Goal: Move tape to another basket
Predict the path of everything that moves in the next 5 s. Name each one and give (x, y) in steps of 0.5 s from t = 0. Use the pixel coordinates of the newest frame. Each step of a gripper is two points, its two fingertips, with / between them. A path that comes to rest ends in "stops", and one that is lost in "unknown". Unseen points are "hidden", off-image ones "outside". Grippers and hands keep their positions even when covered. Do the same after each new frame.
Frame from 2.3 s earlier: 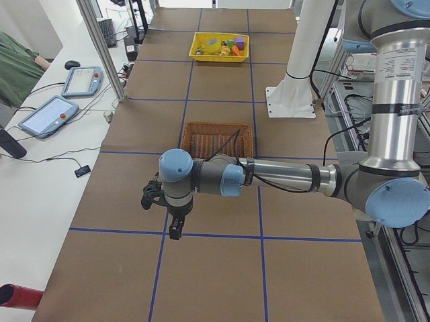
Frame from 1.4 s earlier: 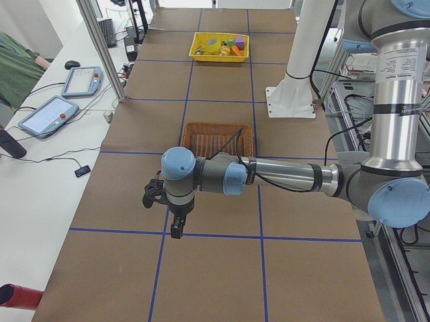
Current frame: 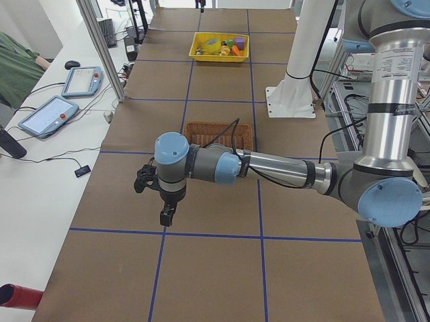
yellow tape roll: (212, 46) (212, 46) (212, 46) (212, 46) (212, 46) (212, 46) (213, 45) (213, 44) (212, 39) (207, 36) (202, 32)
robot's left gripper: (169, 223)/(178, 200) (167, 220)/(176, 197) (166, 219)/(175, 196) (165, 218)/(175, 196) (166, 217)/(176, 195) (166, 216)/(176, 195) (166, 216)/(176, 195) (166, 216)/(176, 194) (165, 214)/(176, 193) (163, 209)/(174, 188) (155, 188)/(163, 168)
robot's right gripper: (201, 14)/(196, 10) (204, 28)/(198, 26) (205, 35)/(201, 32) (208, 39)/(204, 37) (211, 40)/(207, 38) (213, 41)/(209, 39) (214, 42)/(210, 40) (213, 43)/(212, 42) (210, 38)/(209, 37) (201, 30)/(201, 30) (196, 28)/(195, 28)

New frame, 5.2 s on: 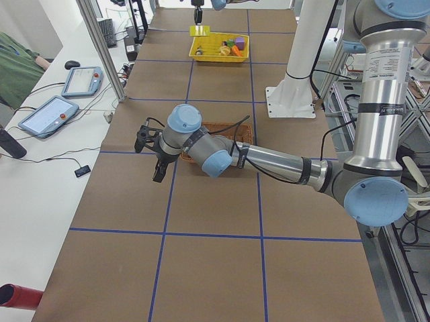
yellow tape roll: (200, 31) (210, 35) (220, 39) (227, 39) (233, 38) (234, 39) (235, 39) (239, 41) (240, 46) (227, 60) (218, 76)
robot's left gripper: (155, 178)/(162, 157) (168, 138)/(168, 117) (192, 93)/(187, 73) (209, 65)/(201, 47) (225, 46)/(216, 28) (231, 42)/(222, 26) (233, 41)/(225, 27) (236, 36)/(233, 32) (238, 38)/(236, 34) (226, 49)/(224, 45) (211, 72)/(211, 68)
robot's right gripper: (197, 32)/(197, 32) (206, 42)/(206, 44) (217, 43)/(217, 46) (227, 45)/(227, 48) (231, 45)/(231, 48) (232, 45)/(232, 48) (231, 45)/(231, 49) (230, 38)/(231, 51) (225, 36)/(225, 48) (204, 26)/(201, 33) (185, 16)/(181, 17)

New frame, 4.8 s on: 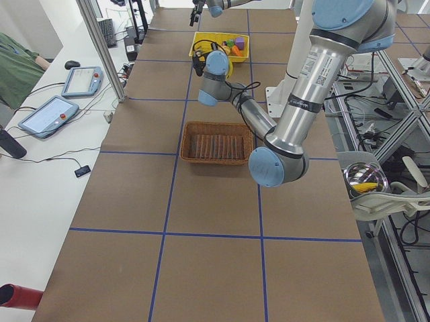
yellow tape roll: (221, 67) (215, 86) (209, 105) (204, 123) (209, 135) (210, 138) (210, 141) stops
robot's left gripper: (218, 61)/(217, 57) (208, 83)/(208, 79) (205, 102)/(205, 98) (206, 121)/(207, 117) (212, 132)/(213, 128) (204, 138)/(208, 127) (189, 149)/(195, 135) (182, 181)/(188, 162) (188, 217)/(192, 194) (197, 238)/(199, 214) (199, 243)/(201, 219)
robot's right gripper: (193, 22)/(189, 26) (182, 12)/(177, 10) (185, 12)/(179, 8) (191, 14)/(185, 9) (200, 11)/(195, 7) (205, 7)/(200, 2) (211, 8)/(206, 2) (210, 10)/(207, 3) (210, 9)/(207, 2) (212, 6)/(211, 2) (212, 5)/(211, 1)

